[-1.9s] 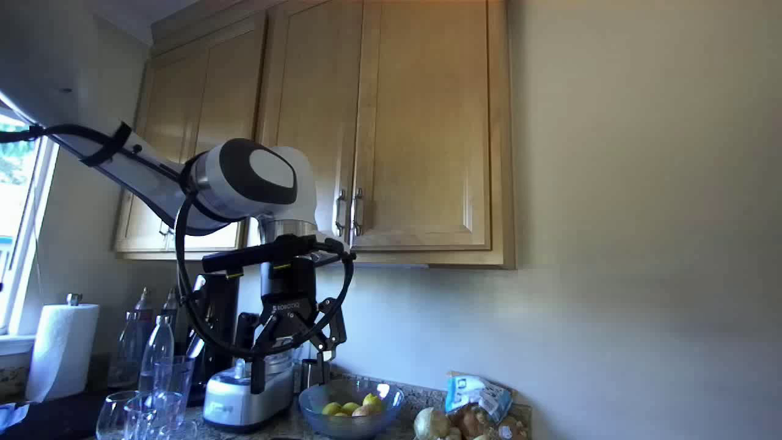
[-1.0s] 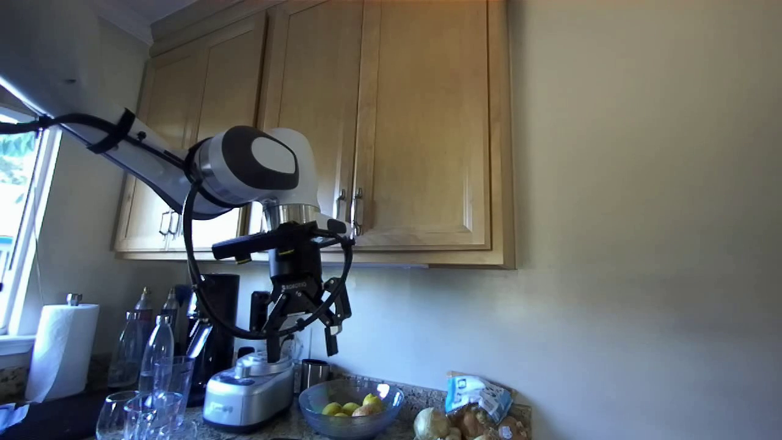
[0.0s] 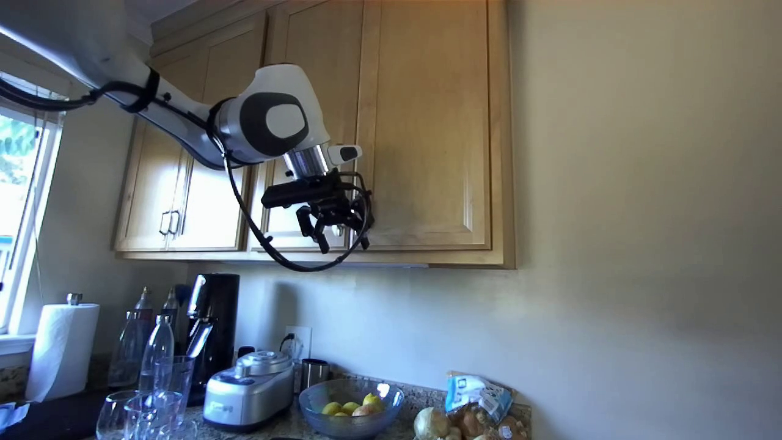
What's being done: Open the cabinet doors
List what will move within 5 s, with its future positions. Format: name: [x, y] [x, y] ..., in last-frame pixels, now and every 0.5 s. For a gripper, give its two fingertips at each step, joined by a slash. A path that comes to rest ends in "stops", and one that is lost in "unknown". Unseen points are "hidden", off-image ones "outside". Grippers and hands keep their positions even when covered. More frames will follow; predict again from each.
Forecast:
gripper: [365, 247]/[328, 252] [366, 245]/[329, 250] [374, 199]/[339, 206] [378, 203]/[346, 207] [371, 207]/[341, 209] [375, 205]/[346, 206] [376, 207]/[348, 208] [366, 210]/[351, 211] [358, 212]/[353, 212] [357, 211]/[352, 211] [347, 202]/[341, 202]

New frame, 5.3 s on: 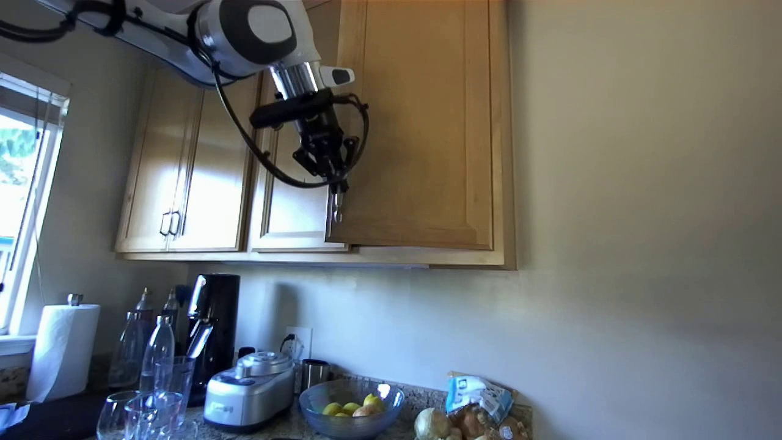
wooden cabinet door with metal handle: [412, 105] [431, 98] [422, 99] stops
gripper: [346, 191]/[339, 192] [416, 146]/[381, 168] [396, 190]/[348, 222] [371, 240]/[313, 269] [306, 286]/[245, 299] [297, 276]/[250, 285] [336, 246]/[300, 255] [353, 229]/[322, 236] [353, 207]/[324, 211] [353, 212]/[332, 213] [347, 220]/[327, 221]

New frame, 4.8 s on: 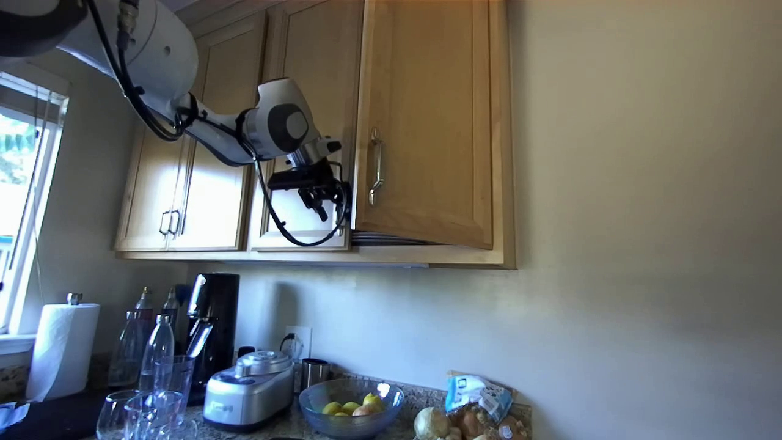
wooden cabinet door with metal handle: [309, 122] [309, 122] [309, 122] [306, 120] [288, 114] [266, 110] [248, 108] [246, 108] stops
gripper: [348, 220]/[326, 221] [346, 220]/[333, 220] [342, 217]/[337, 217] [334, 215]/[329, 216] [294, 207]/[288, 208] [229, 209]/[218, 209] [210, 221]/[170, 217] [225, 243]/[165, 229] [280, 248]/[231, 243] [281, 233]/[240, 227] [265, 218]/[226, 209]

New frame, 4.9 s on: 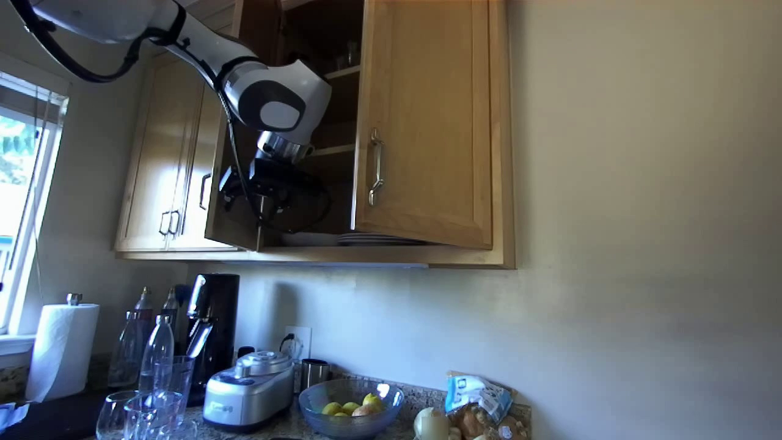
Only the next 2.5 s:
wooden cabinet door with metal handle: [244, 108] [229, 106] [216, 107] [203, 109] stops
gripper: [270, 220]/[230, 212] [239, 219]/[201, 209] [200, 224]/[160, 215] [246, 236]/[205, 235] [272, 265]/[229, 267] [278, 273]/[234, 276]

